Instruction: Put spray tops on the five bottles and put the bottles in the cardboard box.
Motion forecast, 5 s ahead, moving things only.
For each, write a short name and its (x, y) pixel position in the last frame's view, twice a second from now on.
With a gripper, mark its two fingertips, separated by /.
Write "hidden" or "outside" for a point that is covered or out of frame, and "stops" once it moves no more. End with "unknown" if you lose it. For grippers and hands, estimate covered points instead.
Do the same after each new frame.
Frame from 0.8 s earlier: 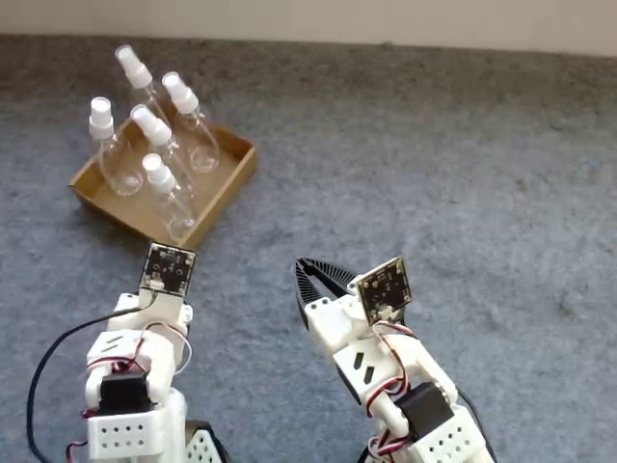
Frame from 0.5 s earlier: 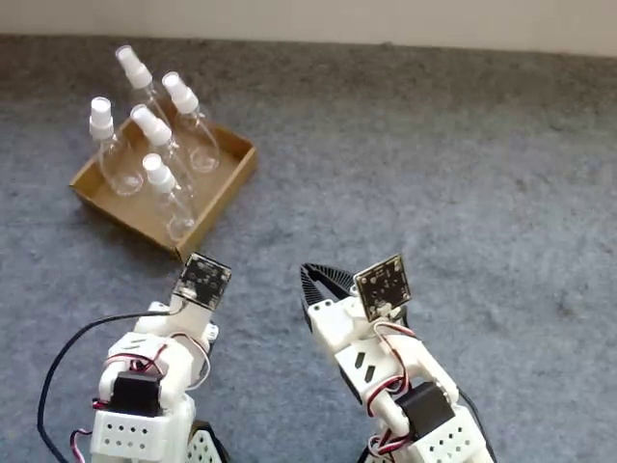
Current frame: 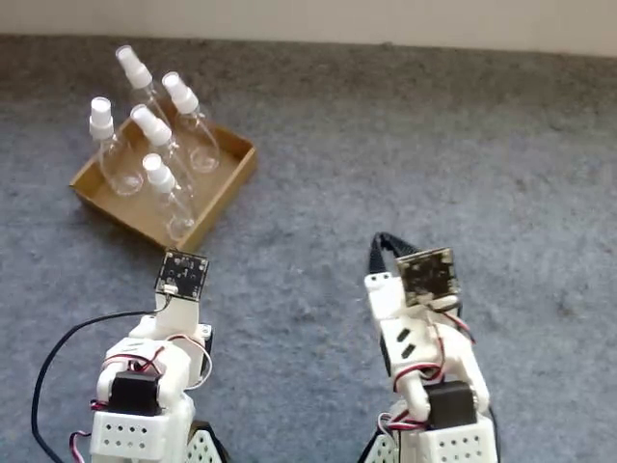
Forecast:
right gripper: (376, 234)/(382, 232) (406, 259)/(412, 258) (436, 266)/(442, 265) (424, 278)/(430, 277) (406, 305)/(411, 304) (403, 334)/(408, 334) stops

